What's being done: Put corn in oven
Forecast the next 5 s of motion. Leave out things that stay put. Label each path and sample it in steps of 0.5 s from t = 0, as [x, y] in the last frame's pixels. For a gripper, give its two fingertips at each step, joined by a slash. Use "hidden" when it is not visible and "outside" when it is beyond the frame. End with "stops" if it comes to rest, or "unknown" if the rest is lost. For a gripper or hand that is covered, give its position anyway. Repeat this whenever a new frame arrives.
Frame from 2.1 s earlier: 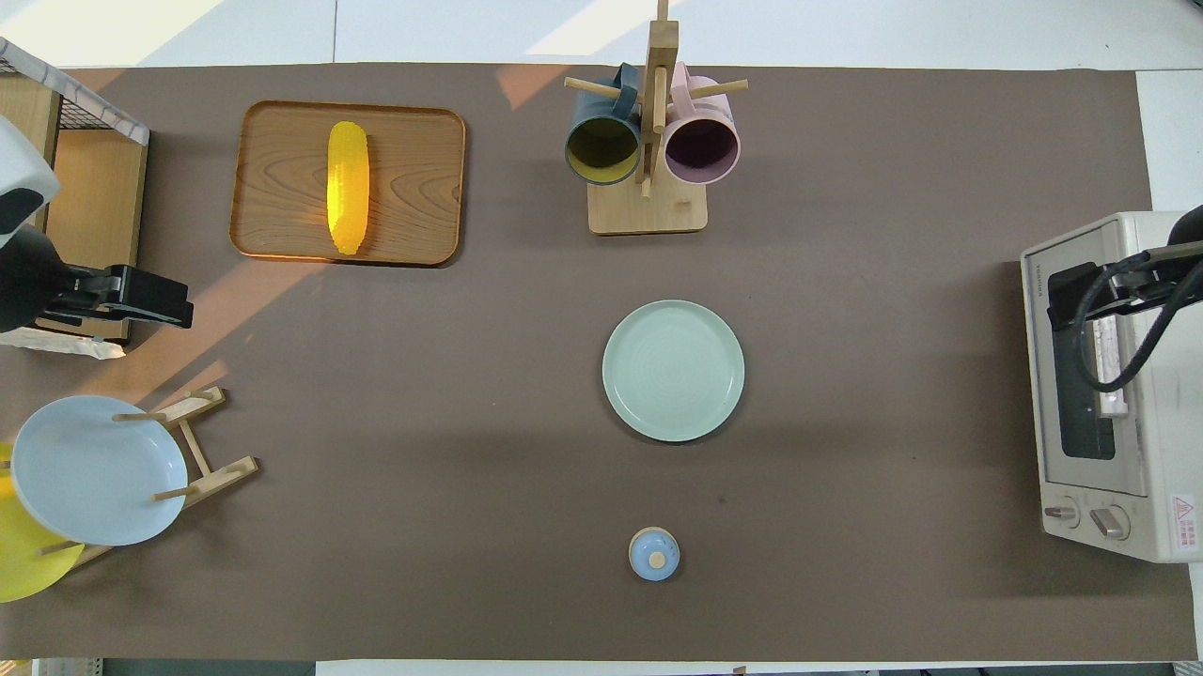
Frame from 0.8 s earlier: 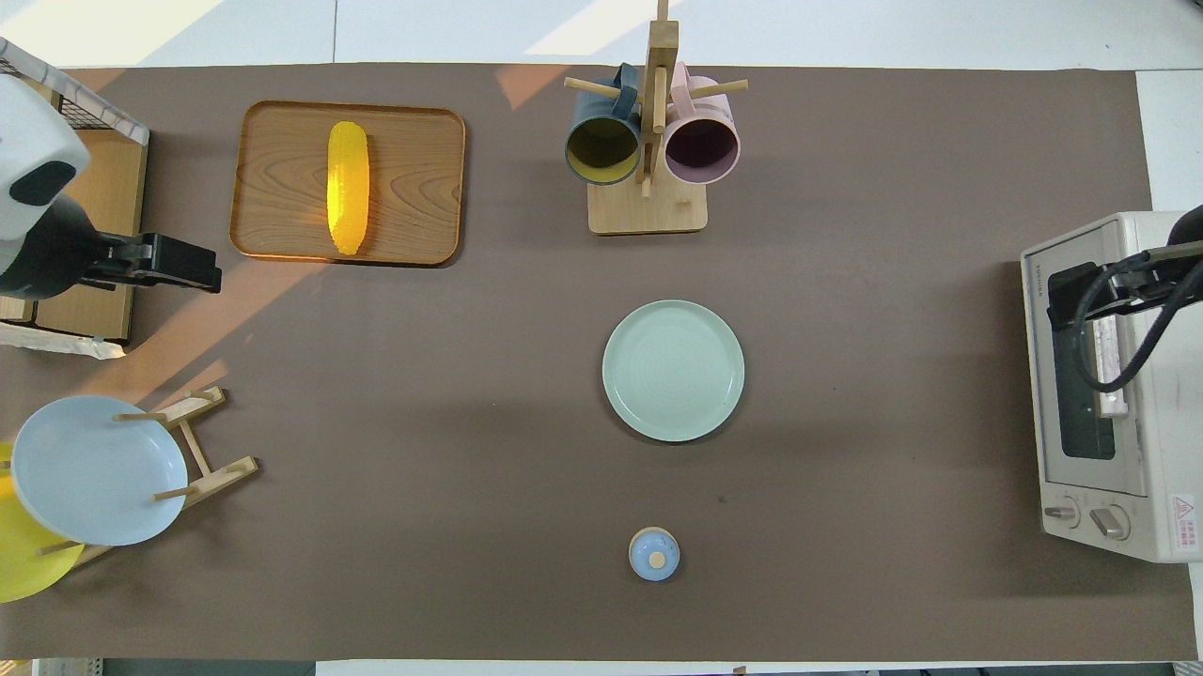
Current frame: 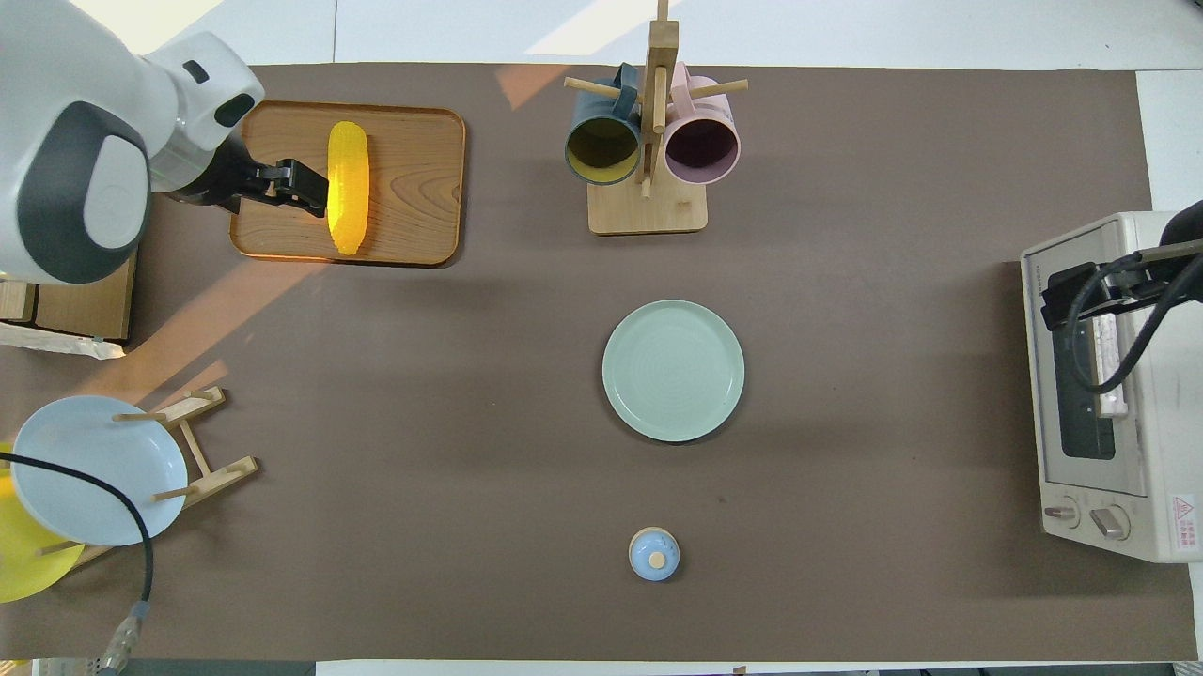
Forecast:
yellow corn cob: [348, 188] [348, 188] [348, 188] [348, 188] [348, 188] [356, 181] [376, 183] [459, 275] [640, 379] [673, 376] [671, 370]
oven door with glass window: [1081, 357] [1081, 357] [1081, 357] [1081, 357] [1075, 358] [1028, 362] [981, 366] stops
robot's left gripper: [334, 198]/[257, 195] [375, 183]/[308, 179] [373, 172]/[307, 168] [373, 178]/[309, 176] [373, 185]/[320, 183] [367, 184]/[329, 183] [404, 186]/[360, 185] [531, 309]/[486, 309] [656, 367]/[613, 370] [694, 365]/[655, 370] [690, 357]/[651, 362]
robot's right gripper: [1145, 296]/[1049, 314] [1093, 305]/[1075, 307] [1094, 339]/[1093, 339] [1117, 353]/[1116, 353] [1105, 354]/[1104, 355] [990, 358]/[990, 358] [909, 364]/[908, 364] [900, 364]/[899, 364] [918, 346]/[873, 349] [964, 337]/[890, 341] [964, 334]/[890, 337]

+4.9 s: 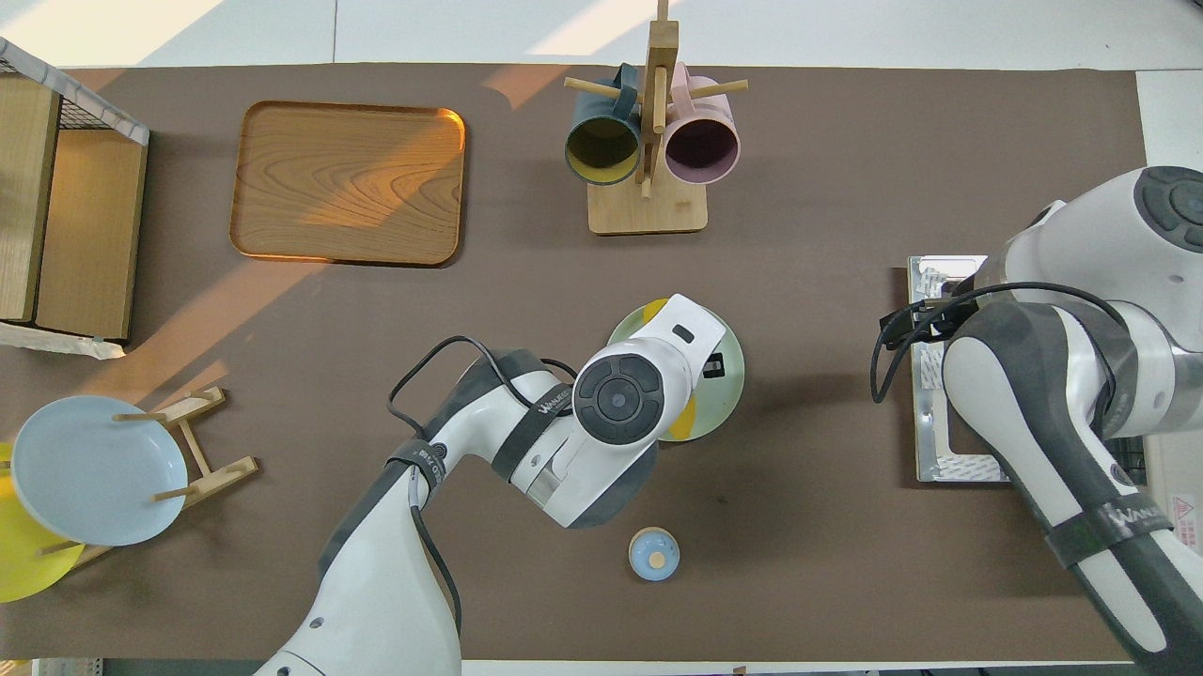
yellow corn cob: [671, 370] [671, 370] [671, 370] [671, 370] [667, 373] [661, 378] [673, 392] [684, 396] [688, 389] hidden [969, 351]
pale green plate: [673, 370] [673, 370] [673, 370] [673, 370] [670, 372] [666, 377] [678, 394] [679, 396] [684, 391] hidden hidden
robot's left gripper: [690, 357]/[651, 362] [686, 334]/[619, 345] [560, 279]/[481, 284] [402, 248]/[319, 243] [233, 265]/[144, 247] [205, 278]/[112, 256] [215, 277]/[120, 260] [223, 277]/[129, 260] [222, 277]/[127, 260] [217, 272]/[121, 258] [228, 266]/[131, 256]
robot's right gripper: [965, 334]/[891, 337] [959, 332]/[885, 336] [859, 331]/[785, 334] [650, 385]/[579, 386] [614, 403]/[577, 404] [604, 405]/[603, 405] [610, 397]/[607, 397] [626, 397]/[595, 397] [617, 396]/[614, 396] [696, 352]/[695, 352] [880, 338]/[878, 338]

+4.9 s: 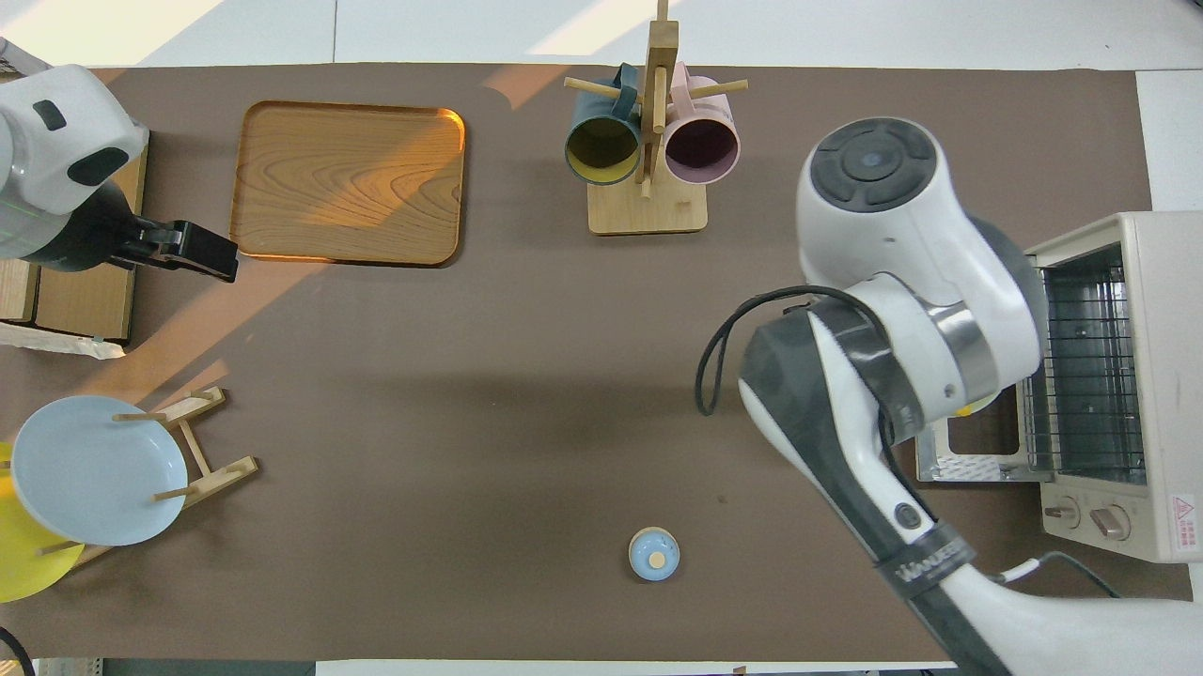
yellow corn cob: [949, 351] [1085, 351] hidden hidden hidden hidden hidden hidden hidden hidden hidden
oven door with glass window: [977, 368] [977, 368] [977, 368] [977, 368] [977, 368] [977, 368] [977, 368] [1019, 363] [1065, 358] [1081, 357] [1081, 357]
robot's left gripper: [224, 266]/[128, 256] [243, 268]/[145, 260] [249, 287]/[150, 283] [246, 311]/[148, 308] [233, 312]/[133, 310] [233, 313]/[133, 310] [234, 314]/[134, 311] [242, 319]/[144, 315] [232, 308]/[130, 305] [223, 308]/[120, 306] [218, 307]/[116, 306]
robot's right gripper: [851, 337]/[849, 338] [993, 347]/[991, 347] [1017, 360]/[1015, 360] [1018, 347]/[981, 355] [908, 356]/[907, 356] [906, 370]/[906, 370] [904, 374]/[903, 374] [995, 354]/[994, 354] [1090, 367]/[1079, 369] [1171, 366]/[1086, 386] [1154, 340]/[1054, 359]

